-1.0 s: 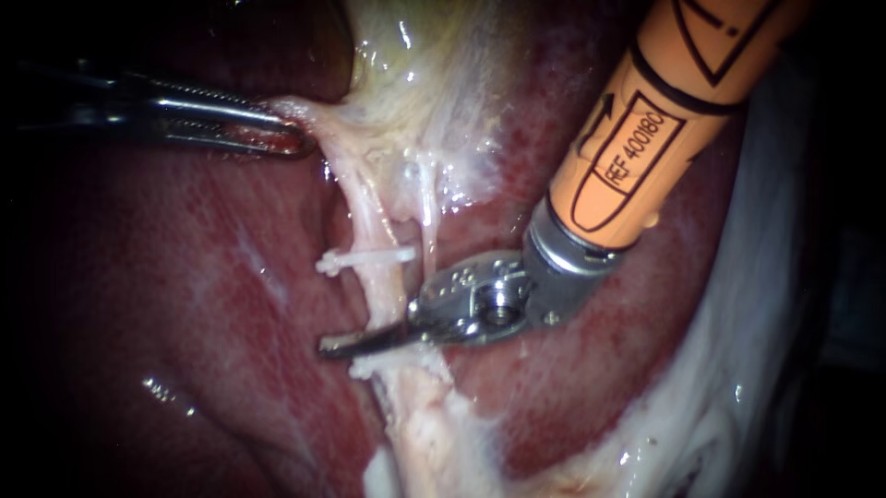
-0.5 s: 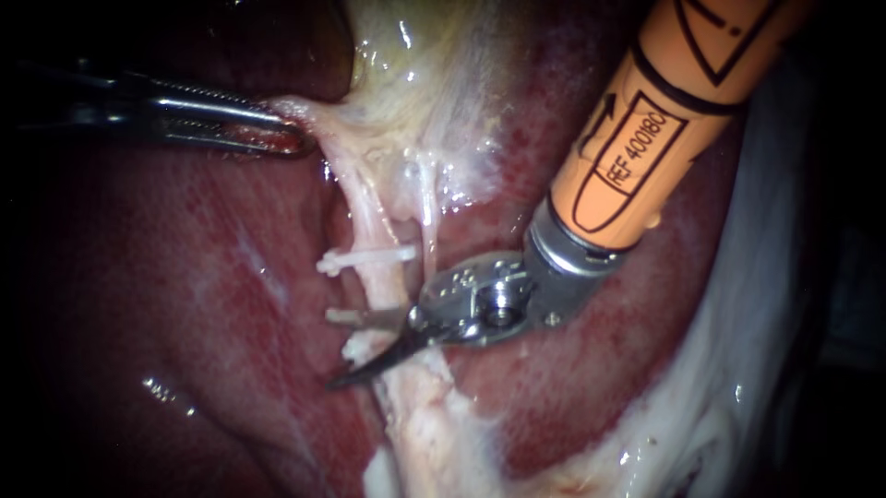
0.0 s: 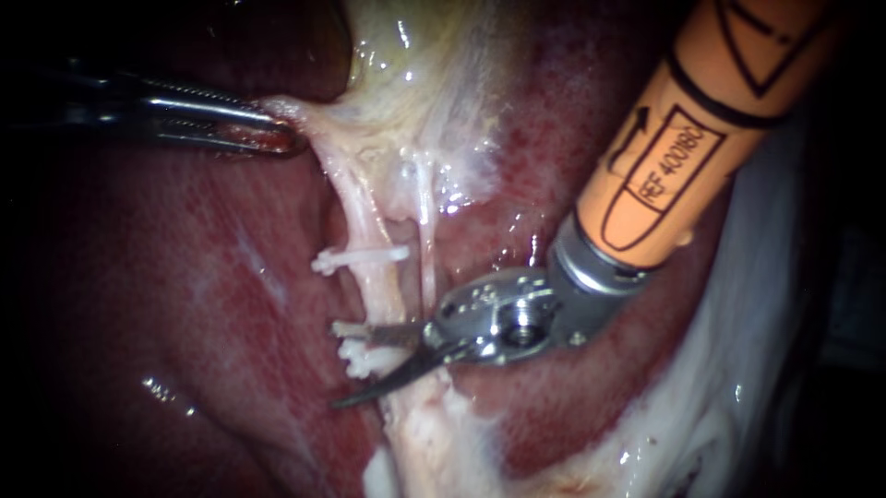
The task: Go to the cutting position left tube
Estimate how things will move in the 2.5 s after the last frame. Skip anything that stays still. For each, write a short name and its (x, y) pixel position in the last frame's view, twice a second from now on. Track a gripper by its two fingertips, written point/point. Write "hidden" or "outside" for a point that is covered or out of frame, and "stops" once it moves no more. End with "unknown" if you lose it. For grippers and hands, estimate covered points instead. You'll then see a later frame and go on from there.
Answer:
pale tube with white clips: (375, 270) (360, 268) (359, 268) stops
left gripper: (303, 129)/(299, 147) (277, 129)/(271, 148) stops
right gripper: (332, 326)/(334, 404) (390, 300)/(389, 378) (383, 288)/(368, 353) (368, 283)/(360, 348) (316, 282)/(318, 350) (289, 284)/(288, 350)

